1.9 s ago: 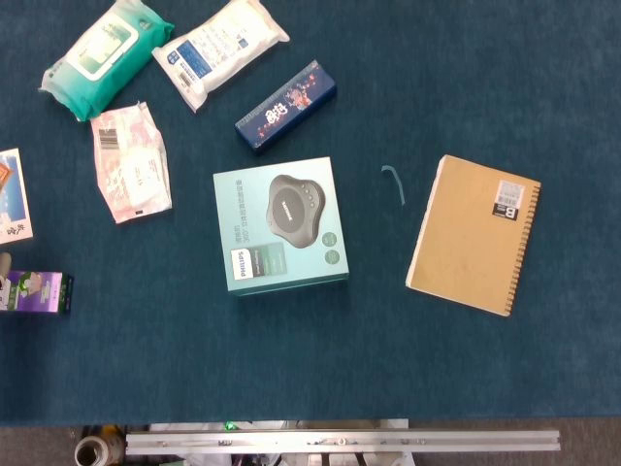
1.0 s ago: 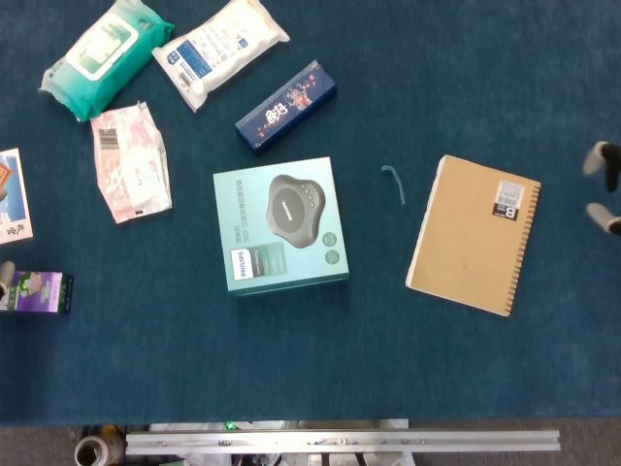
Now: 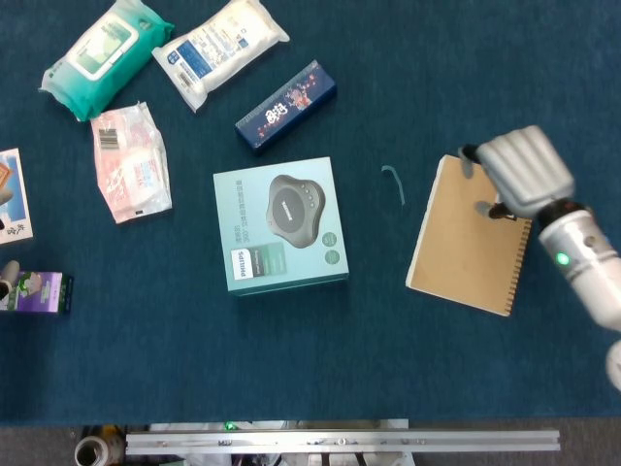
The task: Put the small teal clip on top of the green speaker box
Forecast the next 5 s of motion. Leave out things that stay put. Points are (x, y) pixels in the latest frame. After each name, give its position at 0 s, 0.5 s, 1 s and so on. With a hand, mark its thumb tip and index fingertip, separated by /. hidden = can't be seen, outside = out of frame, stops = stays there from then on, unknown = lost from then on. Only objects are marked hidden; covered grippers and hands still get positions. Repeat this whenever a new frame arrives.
left robot hand: (15, 263)/(11, 193) (10, 266)/(6, 196) (10, 271)/(6, 201) (10, 274)/(7, 205) (10, 275)/(7, 206) (6, 275)/(2, 207) (3, 277)/(0, 209) (3, 277)/(0, 209) (3, 277)/(0, 209) outside outside
right robot hand: (477, 206)/(469, 176) (436, 207)/(428, 180) (415, 205)/(406, 179) (398, 200)/(389, 174) (402, 192)/(394, 167) (421, 185)/(413, 159) (419, 183)/(411, 157) (417, 199)/(408, 174) (411, 209)/(402, 183) (407, 206)/(399, 183) (405, 194)/(400, 179)

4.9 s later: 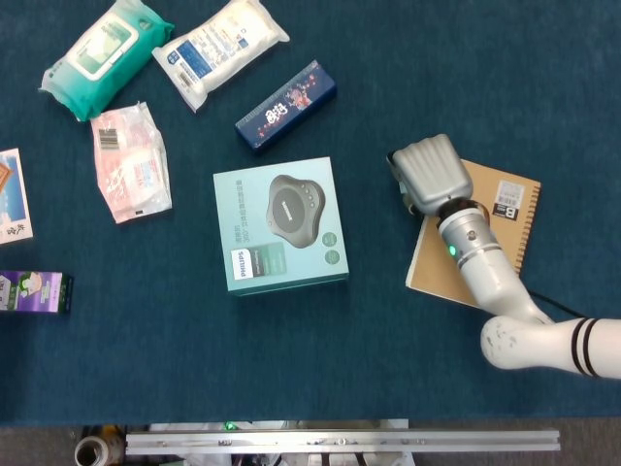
small teal clip: (405, 183) (404, 173) (399, 158) (352, 161) (299, 176) (282, 207) (287, 211) (291, 215) stops
right robot hand: (405, 196)/(400, 182) (404, 184)/(399, 170) (400, 164)/(394, 154) (353, 158)/(346, 152) (300, 164)/(292, 161) (276, 198)/(269, 196) (278, 212)/(270, 204) (281, 225)/(273, 211) (295, 227)/(279, 198) (319, 217)/(295, 171) (382, 170)/(359, 130)

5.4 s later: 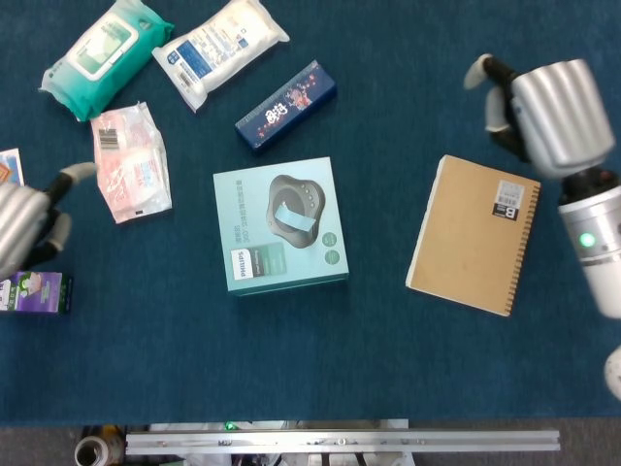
left robot hand: (65, 217)/(95, 168) (157, 217)/(198, 184) (215, 227)/(253, 201) (244, 237)/(278, 211) (254, 236)/(287, 210) (248, 233)/(283, 207) (245, 232)/(279, 205) (240, 234)/(273, 206) (243, 239)/(277, 213) (249, 245)/(286, 221) (250, 246)/(286, 221)
right robot hand: (495, 90)/(468, 85) (526, 84)/(499, 81) (540, 77)/(514, 73) (554, 74)/(529, 71) (571, 72)/(545, 68) (579, 74)/(553, 69) (580, 76)/(554, 71) (577, 77)/(552, 72) (580, 77)/(554, 72) stops

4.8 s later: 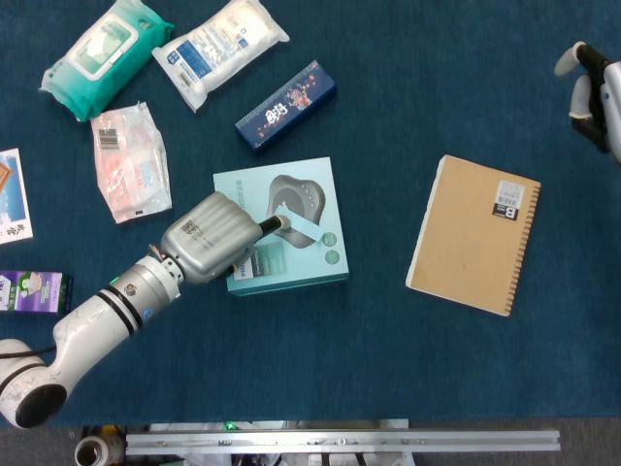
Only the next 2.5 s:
left robot hand: (252, 249)/(288, 224) (246, 242)/(282, 217) (240, 237)/(275, 210) (195, 214)/(231, 175) (89, 198)/(109, 136) (12, 215)/(10, 142)

